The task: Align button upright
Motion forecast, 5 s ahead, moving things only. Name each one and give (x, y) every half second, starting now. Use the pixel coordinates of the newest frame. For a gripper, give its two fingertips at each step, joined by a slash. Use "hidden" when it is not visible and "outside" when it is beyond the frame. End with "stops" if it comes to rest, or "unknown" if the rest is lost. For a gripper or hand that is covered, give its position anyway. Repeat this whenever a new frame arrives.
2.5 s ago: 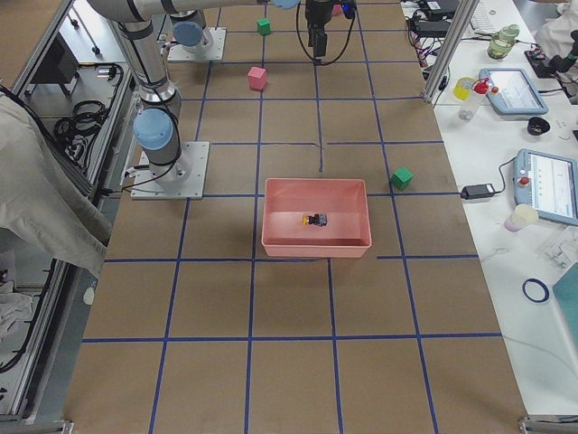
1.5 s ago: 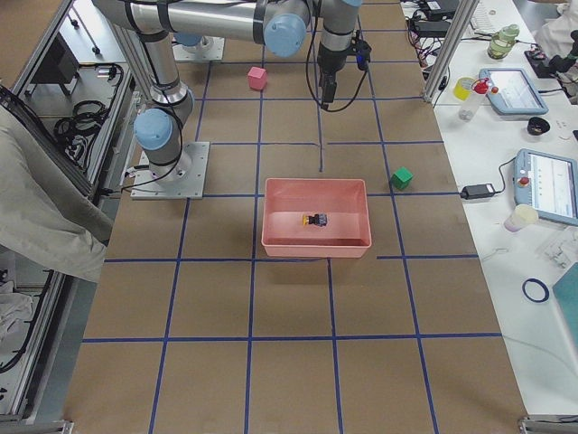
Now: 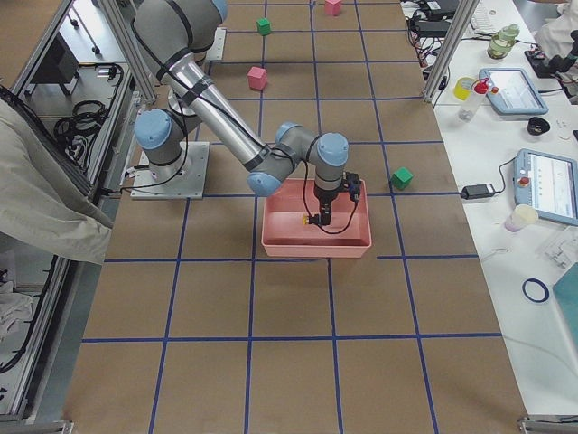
robot's right gripper: (322, 202)/(323, 224) (318, 205)/(320, 227) (317, 206)/(319, 229) (314, 216)/(315, 226) (313, 218)/(314, 225) (317, 219)/(317, 222) (328, 206)/(328, 206) (327, 204)/(327, 204) (326, 204)/(328, 219) (324, 203)/(326, 226) (324, 203)/(325, 227)

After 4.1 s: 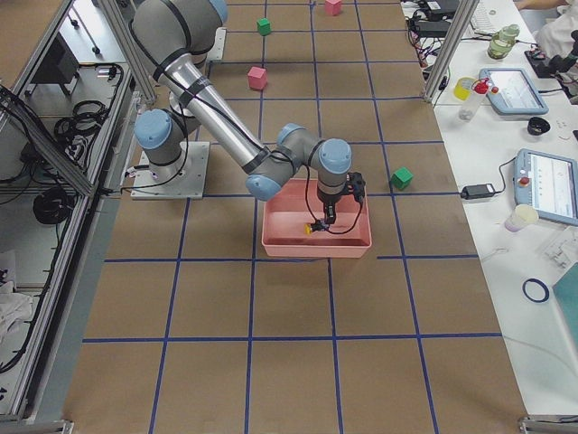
yellow-capped black push button: (317, 226) (317, 226) (317, 226) (317, 226) (317, 227) (317, 227) (317, 227) (318, 224) (320, 217) (323, 210) (333, 181)
robot's right gripper: (325, 203)/(327, 221) (324, 203)/(326, 226) (324, 203)/(325, 227) (323, 205)/(325, 229) (321, 206)/(323, 229) (320, 206)/(322, 230) (319, 207)/(321, 231) (319, 212)/(320, 229) (319, 216)/(319, 227) (324, 209)/(325, 220) (334, 182)/(336, 193)

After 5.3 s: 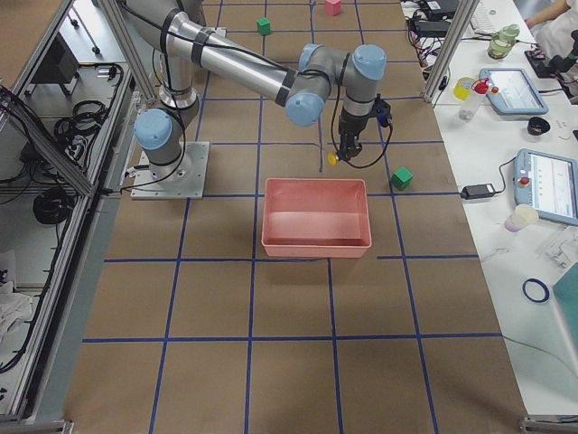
yellow-capped black push button: (342, 156) (335, 129) (328, 103) (322, 85) (319, 89) (316, 93) stops
robot's left gripper: outside outside outside outside outside outside outside outside outside/(301, 4) (304, 11)/(304, 23) (308, 31)/(309, 43)
robot's right gripper: (342, 151)/(346, 161) (339, 111)/(342, 120) (330, 86)/(330, 94) (327, 82)/(326, 89) (322, 87)/(320, 94) (319, 89)/(318, 96) (319, 88)/(318, 95) (323, 76)/(322, 90) (328, 72)/(328, 88) (325, 51)/(325, 69) (317, 47)/(319, 65)

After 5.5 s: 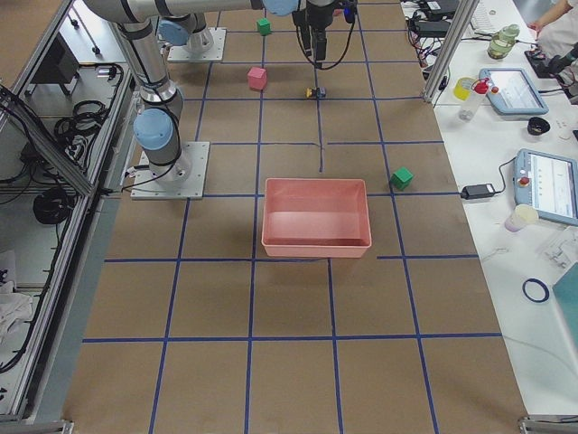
yellow-capped black push button: (316, 93) (316, 93) (316, 93) (316, 93) (316, 92) (317, 91) (318, 87) (319, 78) (315, 77) (311, 78) (307, 80)
robot's left gripper: (310, 44)/(311, 56) (313, 58)/(314, 69) (314, 73)/(316, 84) (315, 84)/(317, 95) (315, 90)/(316, 99) (314, 94)/(314, 98) (317, 87)/(318, 91) (316, 78)/(320, 81) (315, 79)/(321, 81) (308, 81)/(315, 81) (300, 83)/(307, 84)

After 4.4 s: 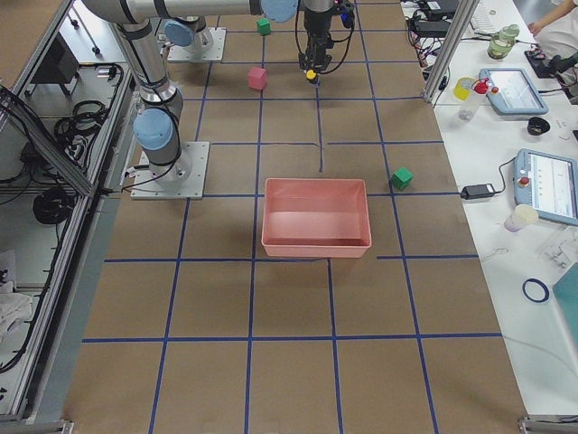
yellow-capped black push button: (312, 77) (308, 80) (304, 82) (301, 84) stops
robot's left gripper: (310, 81)/(317, 81) (301, 82)/(309, 83) (298, 84)/(306, 85) (298, 86)/(305, 87) (297, 87)/(305, 88) (295, 85)/(309, 87) (300, 73)/(320, 75) (314, 52)/(333, 54) (325, 15)/(338, 22) (326, 0)/(332, 9) outside

